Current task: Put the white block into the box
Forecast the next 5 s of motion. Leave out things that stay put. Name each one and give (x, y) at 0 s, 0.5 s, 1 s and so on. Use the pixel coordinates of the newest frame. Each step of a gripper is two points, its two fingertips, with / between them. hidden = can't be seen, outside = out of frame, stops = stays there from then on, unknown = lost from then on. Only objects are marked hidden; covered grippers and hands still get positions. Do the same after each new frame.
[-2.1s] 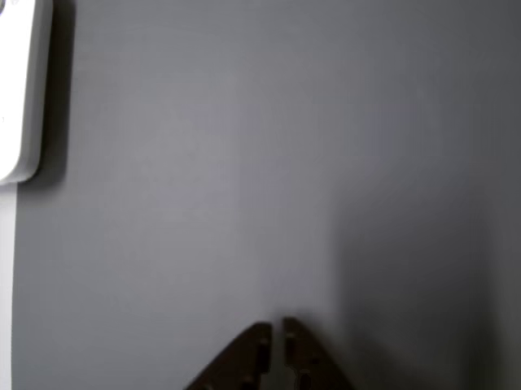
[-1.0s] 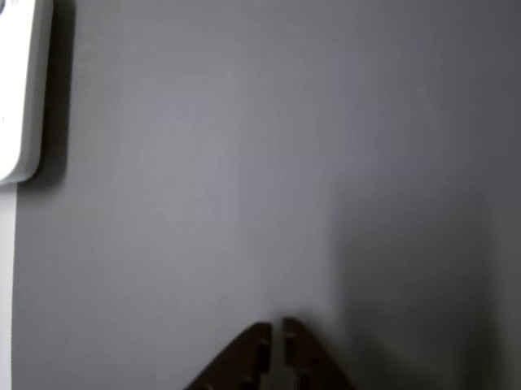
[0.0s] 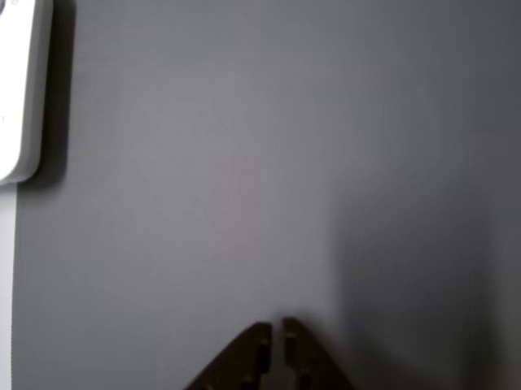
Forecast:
white block: hidden hidden hidden hidden (268, 109) (273, 191) (274, 239) (281, 286) (281, 293) (279, 285) (280, 282)

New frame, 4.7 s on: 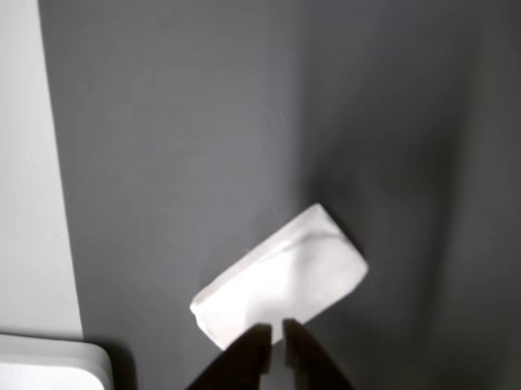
white block: (278, 284) (282, 281) (276, 283) (252, 284) (227, 285) (216, 285) (212, 282) (200, 288) (190, 304) (194, 317) (190, 328)
black gripper: (265, 325)/(288, 319) (265, 325)/(288, 319) (264, 325)/(288, 319) (186, 323)/(288, 318) (112, 322)/(288, 318) (100, 325)/(287, 318) (95, 326)/(287, 318) stops

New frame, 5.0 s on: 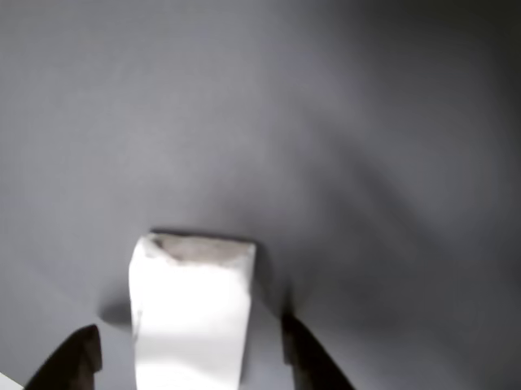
white block: (190, 328) (192, 329) (193, 329) (200, 332) (208, 335) (213, 336) (230, 335) (243, 333) stops
black gripper: (92, 326)/(287, 318) (102, 324)/(287, 318) (116, 321)/(287, 318) (118, 321)/(287, 318) (119, 321)/(287, 318) (143, 318)/(287, 318) (171, 315)/(292, 319) (187, 314)/(295, 320) stops

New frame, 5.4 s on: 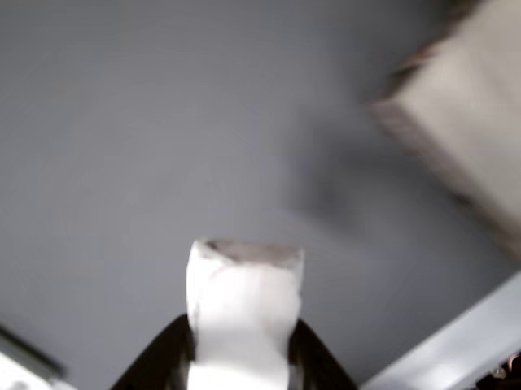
white block: (243, 333) (243, 333) (243, 333) (243, 333) (243, 333) (243, 333) (243, 333) (242, 319) (240, 300) (229, 291) (231, 266)
black gripper: (187, 314)/(295, 320) (187, 314)/(295, 320) (187, 314)/(295, 320) (187, 314)/(295, 320) (187, 314)/(295, 320) (187, 314)/(295, 320) (187, 314)/(295, 320) (144, 321)/(292, 319) (91, 328)/(289, 319) (52, 337)/(287, 318) (48, 338)/(287, 318)

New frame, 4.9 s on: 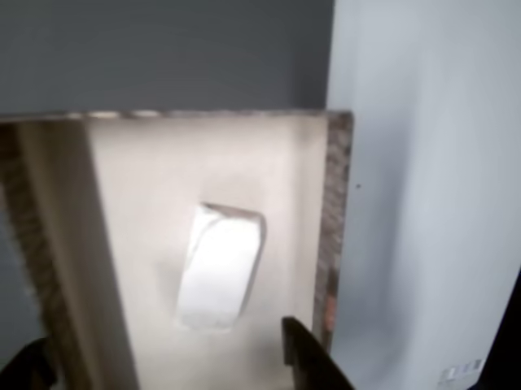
white block: (220, 267) (291, 265) (401, 280) hidden hidden hidden hidden hidden hidden hidden hidden
black gripper: (43, 340)/(287, 318) (88, 330)/(287, 318) (207, 317)/(288, 318) (262, 324)/(288, 319) stops

